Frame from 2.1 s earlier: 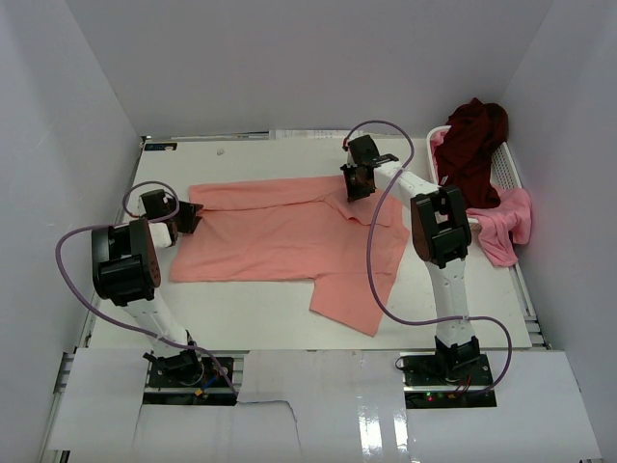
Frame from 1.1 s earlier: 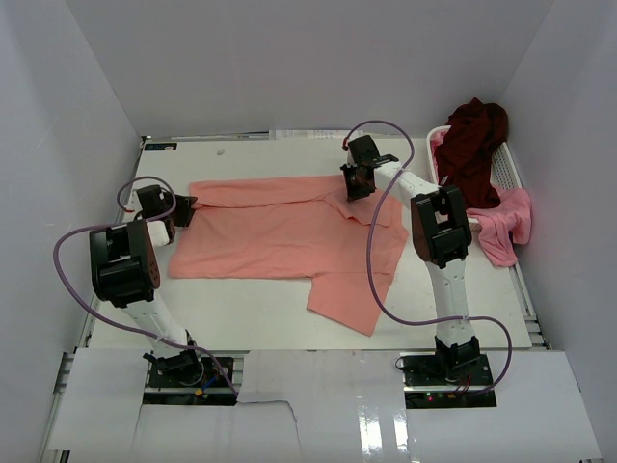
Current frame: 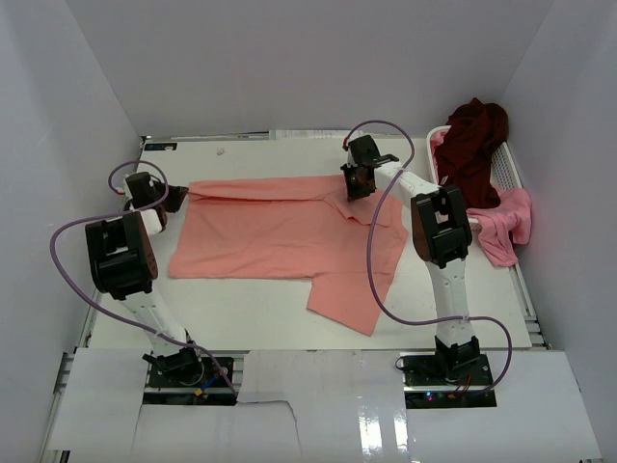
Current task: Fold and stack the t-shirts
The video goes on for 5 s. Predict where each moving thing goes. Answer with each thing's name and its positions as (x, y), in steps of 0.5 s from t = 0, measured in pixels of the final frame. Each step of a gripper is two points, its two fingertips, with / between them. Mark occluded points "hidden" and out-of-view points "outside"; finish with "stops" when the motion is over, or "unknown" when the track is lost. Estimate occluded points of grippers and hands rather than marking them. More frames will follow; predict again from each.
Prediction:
robot's left gripper: (185, 189)/(185, 189) (191, 198)/(191, 197) (174, 211)/(179, 203) (191, 199)/(200, 189) (272, 174)/(281, 169) (311, 185)/(319, 180) (315, 180)/(322, 175) (310, 189)/(318, 184) stops
robot's right gripper: (350, 199)/(353, 198) (350, 199)/(353, 198) (350, 198)/(353, 198) (351, 199)/(353, 198) (357, 200)/(363, 199) (336, 223)/(353, 225) (332, 223)/(348, 227) (335, 219)/(352, 222) (332, 210)/(349, 213) (337, 207)/(338, 207) (340, 196)/(343, 198)

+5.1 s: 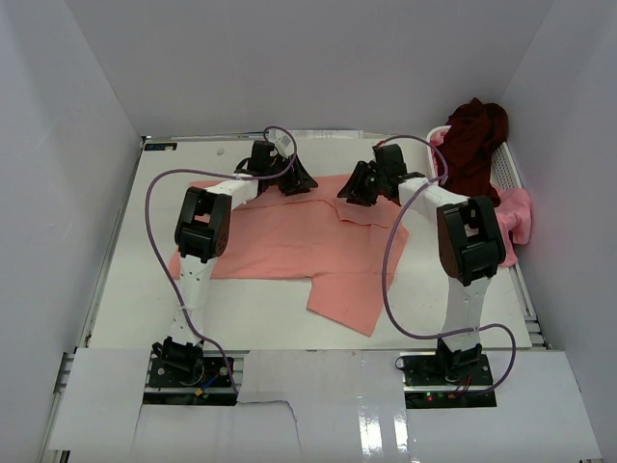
robot's right gripper: (338, 195)/(346, 200) (332, 222)/(350, 224) (332, 230)/(350, 231) (332, 220)/(350, 221) (338, 234)/(356, 237) (332, 225)/(351, 228) (329, 220)/(347, 222) (329, 210)/(344, 212) (338, 210)/(338, 210) (342, 216)/(342, 216) (325, 205)/(326, 209)

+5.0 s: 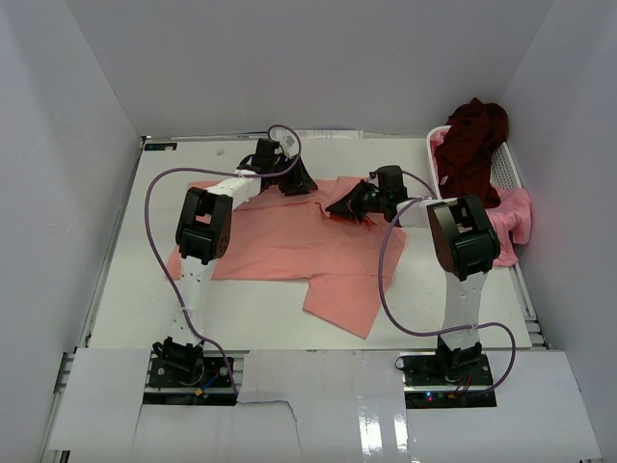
robot's left gripper: (308, 192)/(317, 188) (308, 192)/(317, 188) (307, 193)/(317, 189) (307, 193)/(316, 189) (307, 193)/(316, 189) (307, 193)/(316, 189) (306, 193)/(315, 189) (305, 193)/(315, 189) (304, 193)/(314, 189) (304, 194)/(313, 189) (298, 170)/(309, 166)
robot's right gripper: (326, 209)/(326, 210) (325, 199)/(336, 215) (355, 156)/(374, 161) (385, 186)/(385, 186) (383, 191)/(383, 191) (396, 194)/(396, 194) (398, 192)/(398, 192) (378, 191)/(378, 191) (381, 199)/(381, 199) (385, 199)/(385, 199) (376, 176)/(391, 178)

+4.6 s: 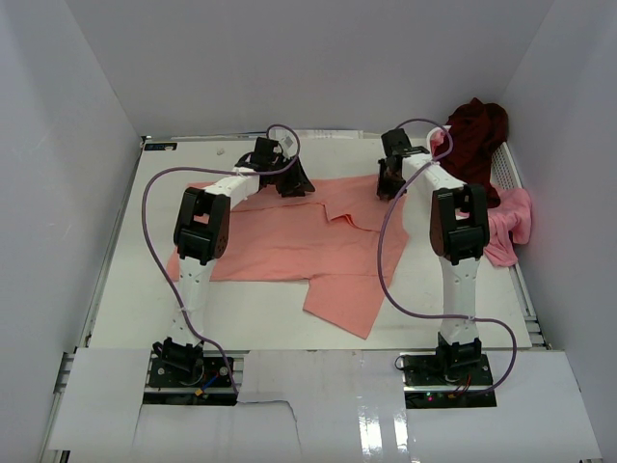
robot's left gripper: (304, 193)/(313, 189) (285, 162)/(296, 158) (258, 186)/(269, 181) (255, 192)/(266, 186) (253, 190)/(263, 185) (242, 197)/(252, 191) (205, 203)/(221, 194) (200, 251)/(219, 239) (194, 251)/(211, 236) (181, 265)/(195, 247) (172, 267)/(185, 248)
robot's right gripper: (383, 197)/(389, 198) (370, 182)/(384, 183) (336, 205)/(336, 205) (330, 211)/(330, 211) (329, 224)/(329, 224) (340, 209)/(340, 209) (349, 251)/(373, 245) (364, 288)/(390, 282) (353, 301)/(377, 290) (362, 335)/(382, 324) (358, 340)/(374, 331)

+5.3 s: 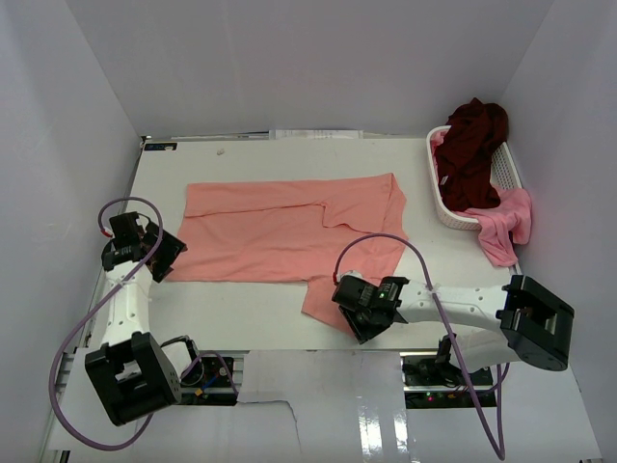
robot's left gripper: (171, 267)/(185, 248) (171, 268)/(184, 248) (171, 278)/(180, 258) (162, 279)/(167, 262) (163, 280)/(167, 266) (163, 282)/(167, 269) (164, 279)/(167, 268) (165, 269)/(165, 269) (170, 267)/(170, 267) (174, 268)/(174, 268) (165, 255)/(165, 255)
robot's right gripper: (360, 338)/(370, 332) (360, 338)/(360, 338) (356, 339)/(356, 339) (353, 337)/(353, 337) (351, 339)/(351, 339) (349, 339)/(349, 339) (349, 339)/(349, 339) (350, 339)/(350, 339) (345, 324)/(345, 324) (348, 298)/(348, 298) (364, 279)/(364, 279)

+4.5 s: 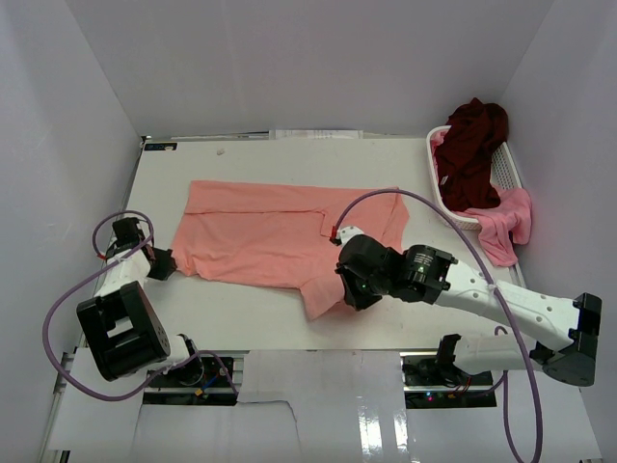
salmon pink t-shirt: (296, 240) (294, 238) (293, 235) (293, 230) (294, 225) (295, 223) (296, 222) (297, 219) stops
robot's left gripper: (174, 268)/(174, 268) (165, 256)/(165, 256) (167, 254)/(167, 254) (165, 248)/(165, 248) (166, 236)/(166, 236) (170, 220)/(170, 220) (173, 211)/(173, 211) (177, 202)/(177, 202) (178, 198)/(178, 198) stops
robot's right gripper: (347, 299)/(347, 299) (362, 281)/(362, 281) (369, 253)/(369, 253) (383, 241)/(383, 241) (388, 227)/(388, 227) (391, 220)/(391, 220) (385, 207)/(385, 207) (386, 193)/(386, 193) (383, 187)/(383, 187) (377, 186)/(377, 186) (375, 183)/(378, 183)

